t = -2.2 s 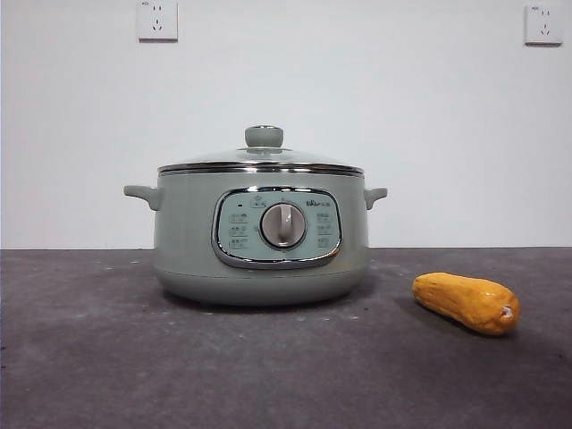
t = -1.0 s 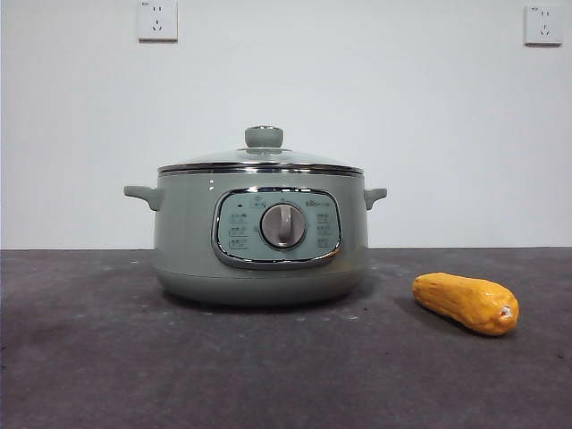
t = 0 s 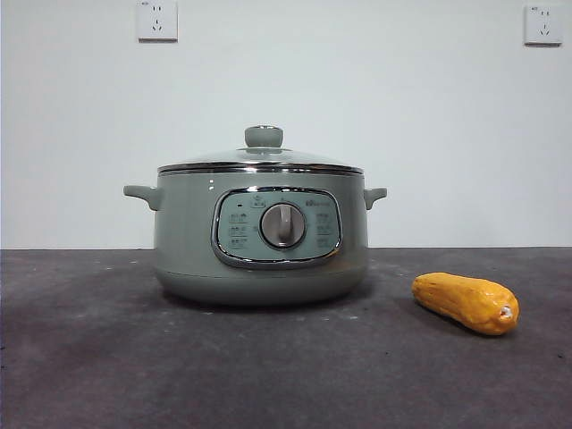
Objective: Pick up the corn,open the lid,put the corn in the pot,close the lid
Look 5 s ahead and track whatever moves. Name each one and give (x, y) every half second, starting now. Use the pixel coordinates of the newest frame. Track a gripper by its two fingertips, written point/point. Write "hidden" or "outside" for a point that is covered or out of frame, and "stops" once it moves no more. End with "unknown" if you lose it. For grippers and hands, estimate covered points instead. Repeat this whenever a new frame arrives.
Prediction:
yellow corn cob: (466, 303) (466, 303) (469, 301) (486, 236) (501, 79) hidden hidden hidden hidden (372, 31) (275, 69)
glass pot lid with knob: (261, 157) (261, 157) (261, 157) (261, 157) (261, 157) (261, 157) (261, 157) (253, 136) (184, 44) (67, 4) (36, 5)
left gripper: outside outside outside (70, 23)/(102, 0) (205, 63)/(252, 44) (243, 135)/(297, 123) (244, 149)/(291, 144) (238, 123)/(274, 120) (206, 39)/(245, 35) outside outside
right gripper: outside (443, 242)/(525, 254) (450, 306)/(517, 307) (476, 246)/(520, 236) (490, 87)/(539, 77) outside outside outside outside outside (260, 132)/(292, 133)

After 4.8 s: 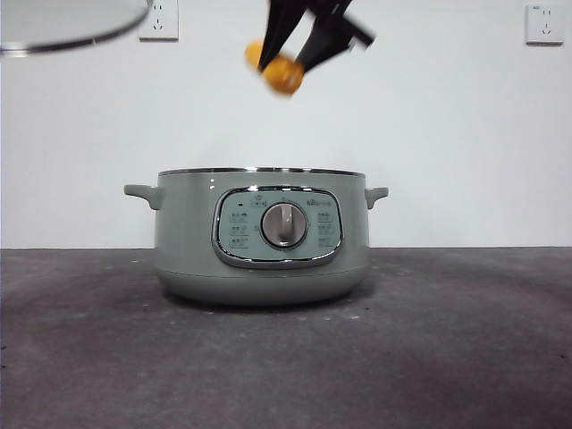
glass pot lid with knob: (45, 9) (27, 0) (29, 0) (59, 5) (137, 21) (203, 59) (237, 120) (255, 149) (262, 155) stops
left gripper: outside outside outside outside outside (178, 39)/(224, 29) (218, 103)/(257, 97) (240, 137)/(276, 133) (247, 144)/(283, 141) (246, 147)/(282, 144) (242, 148)/(280, 145)
right gripper: (261, 71)/(295, 72) (259, 204)/(290, 206) (243, 222)/(304, 224) (245, 207)/(308, 213) outside outside outside outside outside outside outside

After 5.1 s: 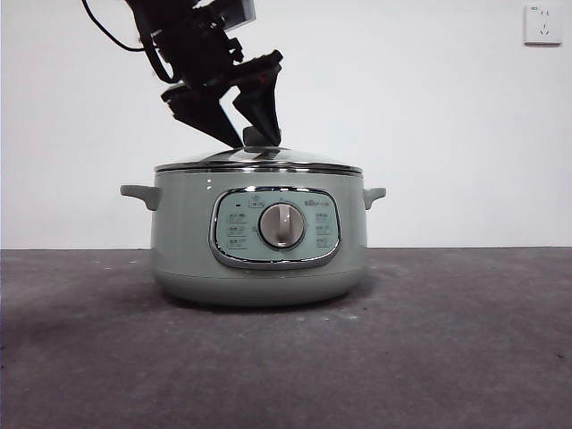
left gripper: (241, 148)/(279, 145) (223, 97)/(274, 85) outside outside outside outside outside outside outside outside outside

